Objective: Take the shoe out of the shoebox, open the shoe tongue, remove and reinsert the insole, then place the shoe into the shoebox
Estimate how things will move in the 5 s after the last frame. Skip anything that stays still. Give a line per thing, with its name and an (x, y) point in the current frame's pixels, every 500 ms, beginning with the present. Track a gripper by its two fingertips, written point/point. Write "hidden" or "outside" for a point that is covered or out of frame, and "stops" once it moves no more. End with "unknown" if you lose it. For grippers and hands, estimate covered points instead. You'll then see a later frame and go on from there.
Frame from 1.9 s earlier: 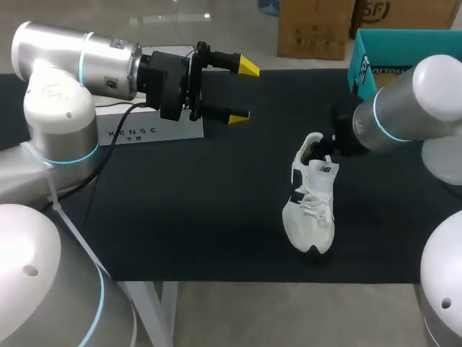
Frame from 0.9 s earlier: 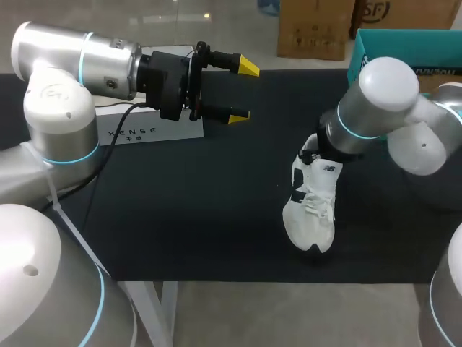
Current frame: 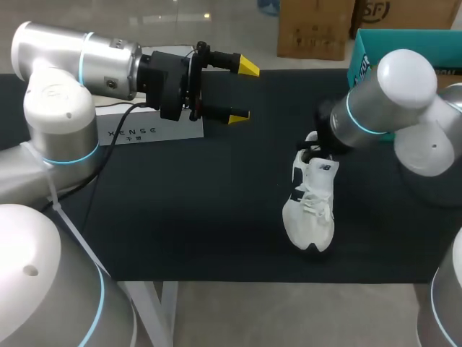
robot's right gripper: (312, 160)/(312, 160) (310, 163)/(310, 163) (318, 154)/(319, 154) (322, 162)/(322, 162) (315, 179)/(317, 179) (296, 175)/(321, 174) (293, 156)/(324, 155) (304, 155)/(339, 152) (322, 172)/(343, 172) (323, 176)/(324, 176) (320, 178)/(320, 178)

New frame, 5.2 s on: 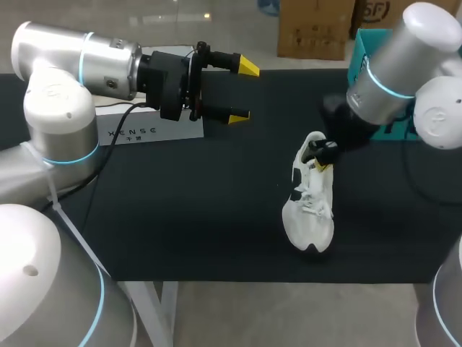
robot's right gripper: (318, 170)/(318, 170) (331, 159)/(331, 159) (327, 176)/(327, 176) (315, 178)/(315, 178) (312, 176)/(312, 176) (319, 169)/(319, 169) (320, 158)/(320, 158) (322, 151)/(322, 151) (327, 177)/(327, 177) (318, 174)/(318, 174) (314, 169)/(314, 168)

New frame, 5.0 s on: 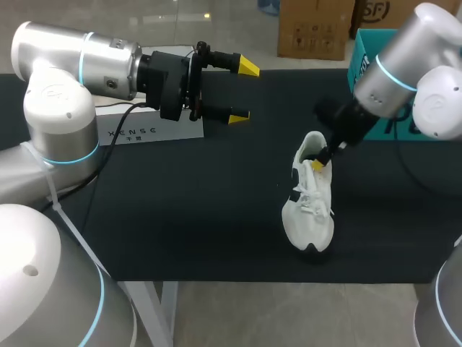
white sneaker: (309, 194) (310, 194) (310, 194) (310, 194) (310, 194) (310, 194) (310, 194) (310, 194) (310, 193) (329, 184) (353, 156)
robot's right gripper: (314, 169)/(314, 168) (318, 176)/(318, 176) (314, 163)/(314, 163) (311, 147)/(315, 139) (311, 157)/(321, 132) (315, 147)/(320, 120) (314, 150)/(319, 125) (313, 155)/(317, 130) (318, 153)/(321, 139) (318, 143)/(319, 141) (334, 103)/(335, 101)

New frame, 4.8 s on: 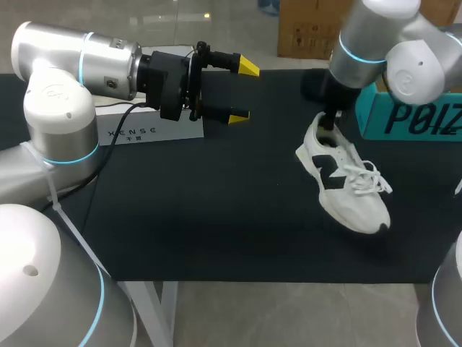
white sneaker: (344, 176) (364, 135) (380, 121) (393, 107) (404, 92) (390, 82) (413, 48) (421, 40) (426, 44) (433, 52) (440, 57)
robot's right gripper: (322, 128)/(323, 125) (362, 72)/(363, 69) (368, 63)/(369, 60) (375, 56)/(376, 53) (423, 36)/(425, 35) (423, 36)/(426, 34) outside outside outside outside outside

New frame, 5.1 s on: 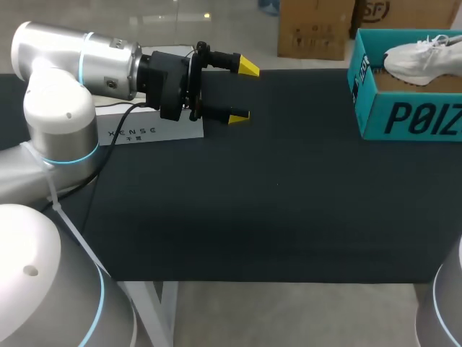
white sneaker: (441, 58) (442, 69) (440, 86) (440, 96) (440, 104) stops
robot's left gripper: (258, 75)/(249, 114) (258, 75)/(249, 114) (258, 75)/(249, 114) (258, 75)/(249, 114) (258, 75)/(249, 114) (258, 75)/(249, 114) (258, 75)/(249, 114) (258, 75)/(249, 114) (255, 76)/(246, 114) (182, 72)/(163, 104) (144, 76)/(115, 96)

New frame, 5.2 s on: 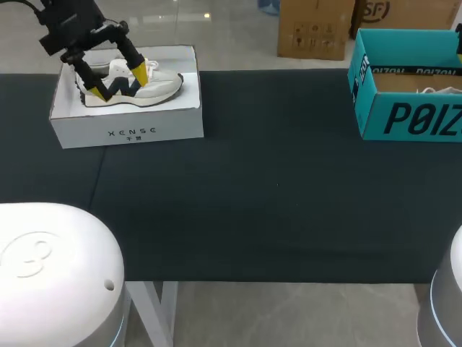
robot's left gripper: (142, 85)/(110, 100) (145, 86)/(109, 96) (139, 85)/(103, 91) (93, 80)/(50, 76) (88, 99)/(48, 97) (82, 96)/(45, 94) (81, 85)/(44, 85) (82, 84)/(46, 84) (73, 69)/(37, 68) (67, 69)/(35, 68) (83, 65)/(53, 65)

